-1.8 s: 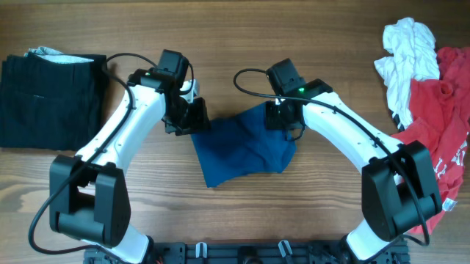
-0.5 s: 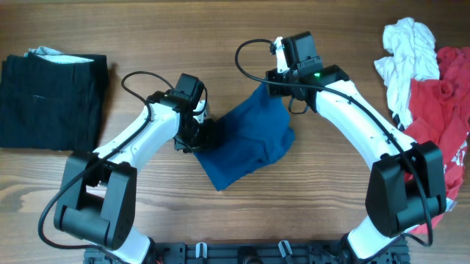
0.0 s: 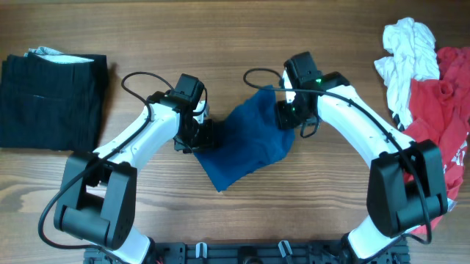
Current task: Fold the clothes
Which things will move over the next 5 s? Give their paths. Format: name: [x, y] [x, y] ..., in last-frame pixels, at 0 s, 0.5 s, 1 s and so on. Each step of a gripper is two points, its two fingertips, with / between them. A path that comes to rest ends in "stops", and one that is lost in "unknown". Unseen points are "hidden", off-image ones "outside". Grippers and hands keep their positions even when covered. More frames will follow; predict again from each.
blue garment: [246, 140] [246, 140] [245, 140] [245, 140] [245, 140] [246, 140] [247, 139] [251, 137] [248, 139] [257, 138] [256, 138]
robot's left gripper: [202, 147]/[215, 145] [202, 147]/[215, 145] [202, 147]/[215, 145] [202, 147]/[215, 145] [202, 147]/[215, 145] [202, 147]/[215, 145] [202, 147]/[215, 145] [197, 134]/[209, 133] [204, 142]/[206, 142] [207, 135]/[207, 135] [243, 144]/[243, 144]
robot's right gripper: [278, 123]/[297, 120] [284, 132]/[298, 130] [289, 139]/[301, 136] [279, 139]/[293, 133] [296, 137]/[312, 133] [279, 138]/[291, 134] [306, 121]/[306, 121] [318, 107]/[327, 108] [275, 151]/[281, 151] [292, 113]/[303, 113] [275, 148]/[281, 149]

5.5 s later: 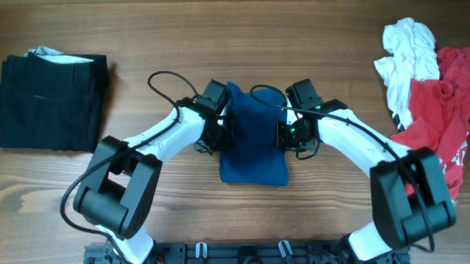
blue garment: [254, 137] [255, 137] [227, 128] [105, 87] [58, 83] [55, 92] stops
robot's left gripper: [223, 145]/[223, 145] [200, 105]/[230, 100] [231, 115]/[232, 114] [76, 65]/[78, 65] [0, 79]/[7, 74] [28, 57]/[58, 34] [109, 128]/[153, 122] [93, 162]/[143, 159] stops
robot's right gripper: [276, 144]/[285, 145] [300, 122]/[320, 123] [301, 128]/[322, 128] [304, 131]/[325, 131] [304, 131]/[325, 132] [291, 108]/[329, 110] [341, 131]/[384, 134] [354, 144]/[388, 158] [342, 140]/[382, 138] [325, 138]/[364, 133] [324, 138]/[364, 133]

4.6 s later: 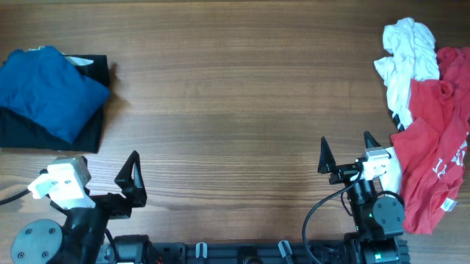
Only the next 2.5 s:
robot's left gripper: [93, 162]/[143, 159] [93, 173]/[141, 167] [112, 141]/[153, 140] [116, 143]/[155, 141] stops

